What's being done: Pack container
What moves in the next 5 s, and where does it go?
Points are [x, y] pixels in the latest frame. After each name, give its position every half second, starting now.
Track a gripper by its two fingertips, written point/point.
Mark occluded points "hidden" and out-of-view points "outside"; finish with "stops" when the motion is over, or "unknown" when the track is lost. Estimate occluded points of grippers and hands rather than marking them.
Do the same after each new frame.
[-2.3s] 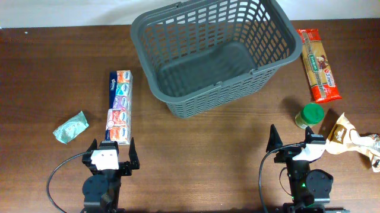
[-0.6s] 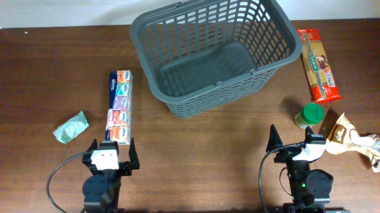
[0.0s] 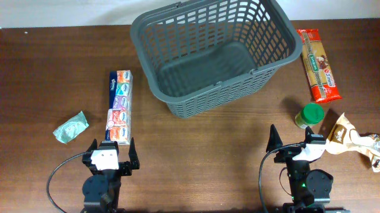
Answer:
robot's left gripper: [99, 141]/[131, 140] [99, 141]/[131, 140] [111, 138]/[142, 142] [136, 128]/[164, 144] [148, 114]/[174, 140] [188, 118]/[215, 150] [217, 112]/[247, 142] [194, 114]/[230, 128] [189, 124]/[226, 129] [194, 130]/[231, 135] [198, 135]/[235, 141]
robot's right gripper: [275, 126]/[304, 128] [275, 126]/[304, 128] [275, 126]/[304, 127] [263, 129]/[292, 118] [269, 102]/[301, 79] [286, 74]/[323, 60] [288, 73]/[325, 59] [311, 45]/[354, 48] [280, 31]/[315, 27] [276, 21]/[309, 17] [269, 19]/[300, 15]

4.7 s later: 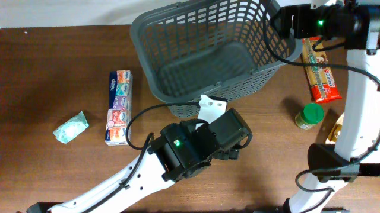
grey plastic basket: [215, 57] [215, 57] [215, 57] [215, 56] [216, 56] [217, 55] [217, 54] [218, 52] stops
robot's left gripper: [196, 133]/[233, 138] [199, 136]/[235, 142] [203, 134]/[229, 138] [198, 125]/[217, 127] [195, 117]/[205, 117] [202, 113]/[202, 113] [189, 104]/[189, 104] [181, 99]/[181, 99] [170, 94]/[170, 94] [161, 89]/[164, 89] [158, 90]/[168, 88]
robot's right gripper: [273, 20]/[306, 17] [262, 22]/[291, 20] [258, 30]/[286, 28] [261, 31]/[278, 30] [268, 49]/[270, 49] [268, 54]/[268, 54] [267, 55]/[267, 55] [253, 61]/[253, 61] [245, 69]/[245, 69] [240, 72]/[240, 72] [233, 56]/[250, 51]

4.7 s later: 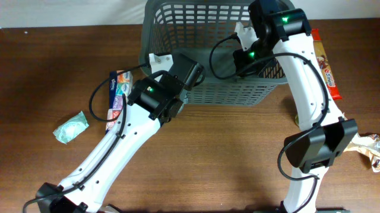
grey plastic basket: [220, 50] [220, 50] [220, 50] [220, 50] [220, 50] [220, 50] [220, 50] [217, 50] [214, 50] [211, 50] [198, 50]
robot's left gripper: [159, 90]/[167, 88] [156, 90]/[170, 88] [119, 88]/[161, 81] [84, 104]/[129, 94] [95, 108]/[136, 101] [117, 110]/[136, 108] [125, 113]/[145, 111] [133, 113]/[143, 112] [138, 112]/[147, 111] stops
robot's right gripper: [239, 72]/[241, 72] [229, 44]/[258, 35] [269, 30]/[307, 25] outside [367, 22]/[367, 22] [322, 28]/[322, 28] [301, 25]/[301, 25] [298, 28]/[298, 28] [296, 27]/[296, 27] [287, 25]/[287, 25] [280, 22]/[306, 30]

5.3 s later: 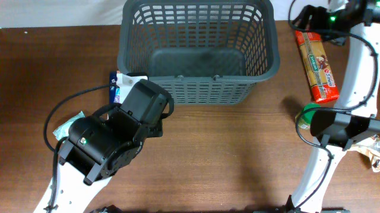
robot's left gripper: [134, 113]/[150, 112] [107, 107]/[148, 101] [37, 116]/[72, 92] [6, 137]/[36, 105] stops
robot's right gripper: [295, 25]/[320, 36] [321, 8]/[342, 20] [351, 20]/outside [328, 85]/[360, 104] [319, 101]/[347, 118] [312, 106]/[339, 120] [304, 109]/[329, 123] [302, 106]/[327, 119] [301, 111]/[325, 124] [295, 110]/[320, 121] [294, 111]/[320, 121]

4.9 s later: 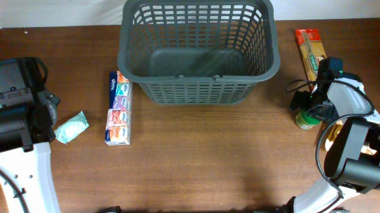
small jar with green lid: [309, 116] [309, 116] [309, 116] [308, 116] [308, 116] [330, 89] [357, 51] hidden hidden [218, 30] [225, 49]
robot's right gripper: [294, 111]/[320, 121] [292, 113]/[317, 123] [289, 112]/[315, 122] [297, 114]/[314, 121] [298, 114]/[313, 121] [319, 85]/[335, 93] [351, 42]/[371, 53] outside outside [209, 32]/[227, 31] [218, 50]/[235, 48]

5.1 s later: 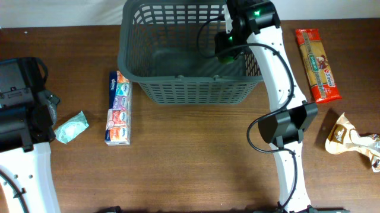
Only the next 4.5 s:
small jar with green lid: [227, 53] [229, 66] [230, 70] stops
robot's right gripper: [219, 53]/[236, 51] [220, 66]/[237, 64] [221, 70]/[237, 68] [221, 74]/[238, 71] [219, 73]/[239, 70] [218, 40]/[243, 35] [289, 10]/[328, 15] [361, 9]/outside outside outside

